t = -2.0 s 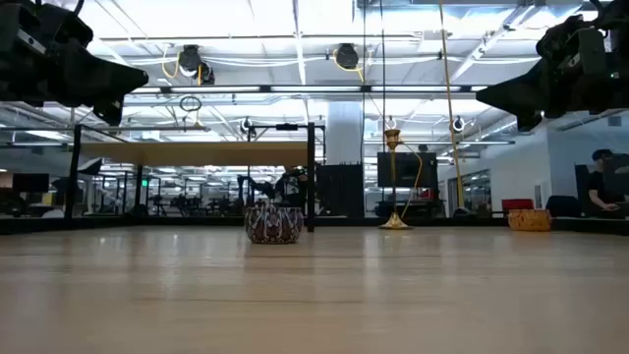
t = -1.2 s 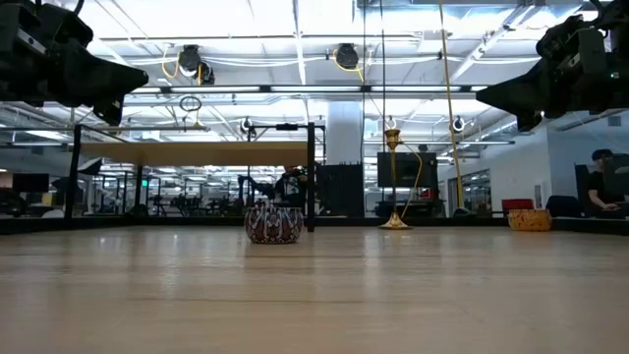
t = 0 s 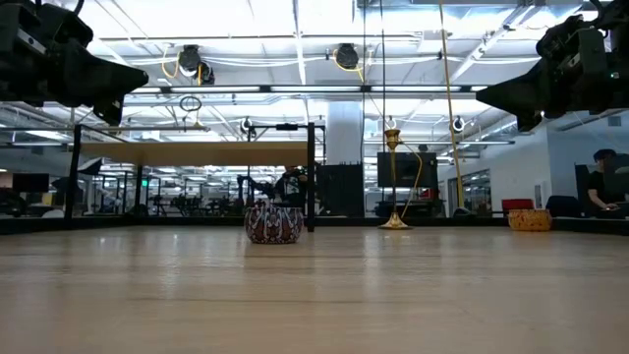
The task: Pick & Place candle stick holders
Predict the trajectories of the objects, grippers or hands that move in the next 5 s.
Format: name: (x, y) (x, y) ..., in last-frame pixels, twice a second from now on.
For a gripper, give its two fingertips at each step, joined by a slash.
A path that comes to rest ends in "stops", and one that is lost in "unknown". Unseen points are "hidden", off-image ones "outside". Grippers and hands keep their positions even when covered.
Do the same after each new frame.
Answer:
robot's left gripper: (147, 78)/(145, 76) (147, 78)/(145, 76) (147, 78)/(145, 76) (147, 78)/(145, 76) (153, 38)/(151, 34) outside outside outside outside outside outside
robot's right gripper: (481, 128)/(480, 128) (480, 126)/(480, 127) (478, 97)/(478, 98) (480, 101)/(480, 102) (481, 100)/(481, 101) (481, 100)/(481, 101) (480, 99)/(480, 99) (471, 98)/(471, 103) (441, 112)/(451, 128) (411, 149)/(428, 156) (403, 164)/(420, 171)

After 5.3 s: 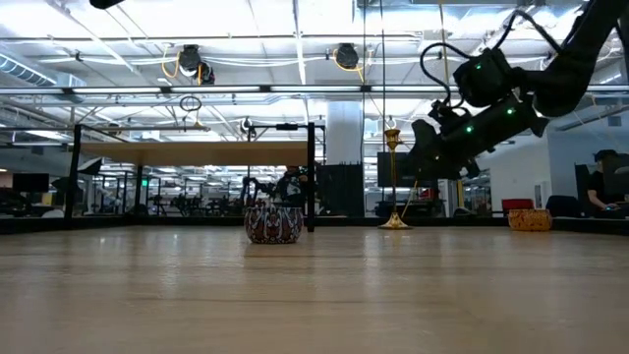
brass candlestick holder: (394, 182) (394, 182) (394, 182) (391, 178) (387, 172) (382, 167) (377, 118) (371, 41) (354, 21) (341, 6) (340, 10)
robot's right gripper: (397, 175)/(413, 182) (378, 181)/(394, 184) (385, 178)/(403, 179) (383, 178)/(395, 182) (385, 179)/(386, 180) (377, 176)/(378, 177) (387, 115)/(387, 116) (380, 9)/(380, 11) outside outside outside

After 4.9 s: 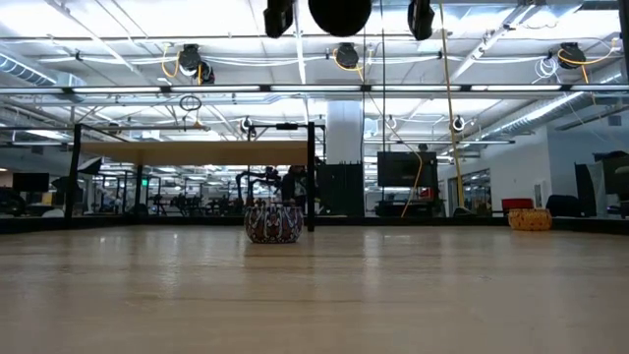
brass candlestick holder: (340, 10) (338, 12) (335, 15) (333, 18) (328, 13) (337, 13) (338, 16) (300, 20) (248, 28) (190, 42) (185, 65)
robot's left gripper: outside outside outside outside outside outside outside (323, 3)/(323, 1) (259, 23)/(260, 21) (193, 55)/(194, 54) (199, 72)/(200, 71)

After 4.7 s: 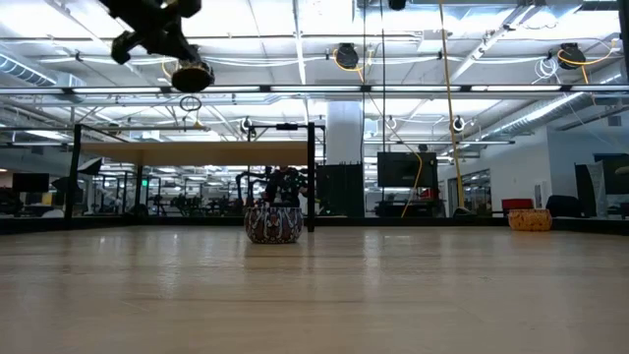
brass candlestick holder: (189, 47) (182, 77) (172, 91) (173, 99) (160, 101) (160, 86) (161, 92) (161, 99) (161, 100) (161, 103) (162, 108)
robot's left gripper: (199, 59)/(200, 58) (189, 95)/(190, 95) (179, 108)/(181, 108) (181, 111)/(182, 111) (168, 118)/(169, 118) (164, 97)/(166, 97) (186, 97)/(188, 97) (162, 116)/(164, 116) (165, 111)/(166, 111) (163, 119)/(164, 119) (162, 125)/(163, 125)

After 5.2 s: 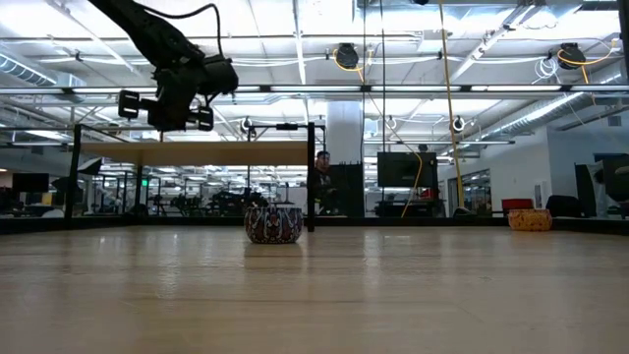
robot's left gripper: (164, 131)/(165, 131) (164, 131)/(165, 131) (165, 132)/(170, 133) (169, 130)/(174, 131) (163, 118)/(169, 119) (167, 122)/(173, 123) (173, 121)/(179, 122) (162, 124)/(172, 126) (162, 120)/(180, 123) (173, 118)/(191, 118) (168, 92)/(170, 91)

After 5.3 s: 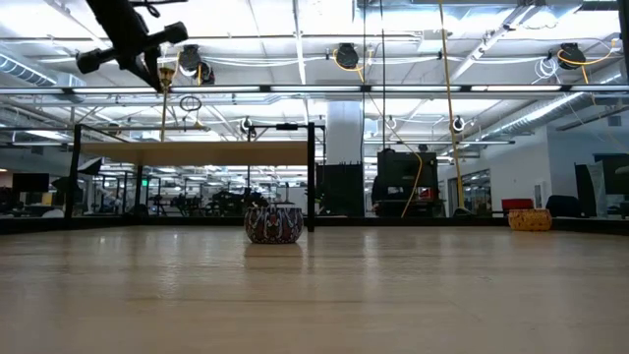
robot's left gripper: (165, 93)/(165, 93) (158, 115)/(158, 115) (167, 139)/(167, 139) (165, 140)/(165, 140) (168, 147)/(168, 147) (167, 146)/(167, 146) (164, 146)/(164, 146) (164, 146)/(164, 146) (161, 146)/(161, 146) (163, 151)/(163, 151) (166, 151)/(166, 151)

